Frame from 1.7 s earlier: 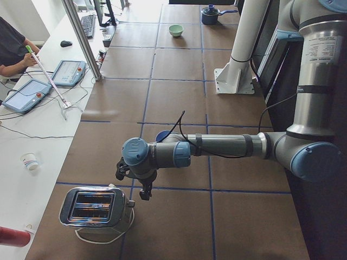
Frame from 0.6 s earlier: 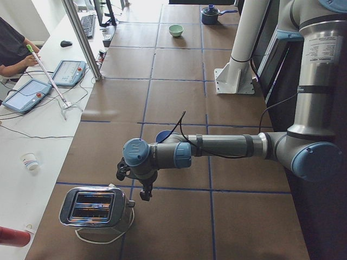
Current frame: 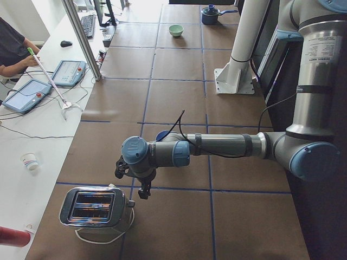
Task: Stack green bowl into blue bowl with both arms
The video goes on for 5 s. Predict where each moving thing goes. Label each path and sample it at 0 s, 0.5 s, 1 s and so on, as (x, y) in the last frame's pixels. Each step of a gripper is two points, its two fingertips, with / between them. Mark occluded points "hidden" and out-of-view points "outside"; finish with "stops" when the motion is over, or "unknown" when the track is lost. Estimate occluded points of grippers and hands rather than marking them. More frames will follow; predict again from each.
blue bowl: (166, 140) (166, 140) (166, 140) (166, 140) (166, 140) (166, 140) (166, 140) hidden hidden hidden (174, 75)
robot's left gripper: (149, 194)/(154, 174) (141, 187)/(148, 168) (144, 182)/(149, 164) (157, 167)/(159, 151) (165, 161)/(166, 146) (169, 157)/(170, 143) (170, 154)/(170, 149) (168, 135)/(167, 135) (163, 100)/(163, 99) (172, 82)/(172, 81) (178, 81)/(178, 80)

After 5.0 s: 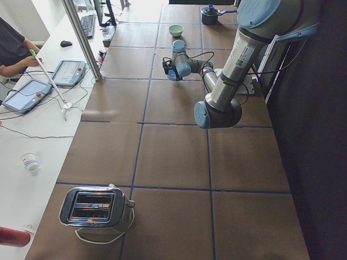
green bowl: (176, 30) (176, 30) (176, 30) (176, 30) (176, 30) (176, 30) (171, 30) (165, 29) (163, 36) (164, 51) (168, 61)
robot's left gripper: (178, 81)/(178, 80) (175, 83)/(173, 78) (165, 83)/(161, 71) (169, 82)/(167, 70) (168, 89)/(169, 76) (168, 90)/(168, 77) (168, 91)/(168, 78) (167, 101)/(170, 88) (160, 118)/(166, 105) (157, 132)/(163, 118) (148, 153)/(155, 138)
robot's right gripper: outside outside (167, 2)/outside (168, 16)/(170, 13) (172, 27)/(173, 23) (174, 28)/(176, 25) (175, 28)/(175, 28) (170, 27)/(170, 27) (160, 31)/(160, 31) (163, 49)/(163, 49) (169, 59)/(169, 59)

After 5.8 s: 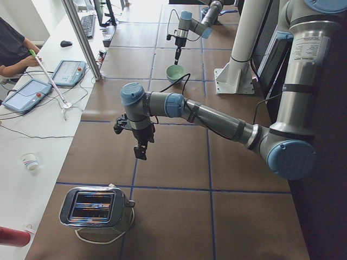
robot's left gripper: (145, 159)/(152, 143) (145, 159)/(152, 143) (143, 167)/(151, 150) (146, 185)/(153, 166) (153, 196)/(158, 176) (157, 198)/(161, 178) (160, 199)/(164, 179) stops
robot's right gripper: (175, 65)/(175, 65) (173, 63)/(174, 61) (165, 53)/(167, 50) (162, 38)/(162, 34) (163, 24)/(162, 19) (167, 11)/(166, 8) (171, 7)/(171, 3) (171, 4)/(172, 1) stops

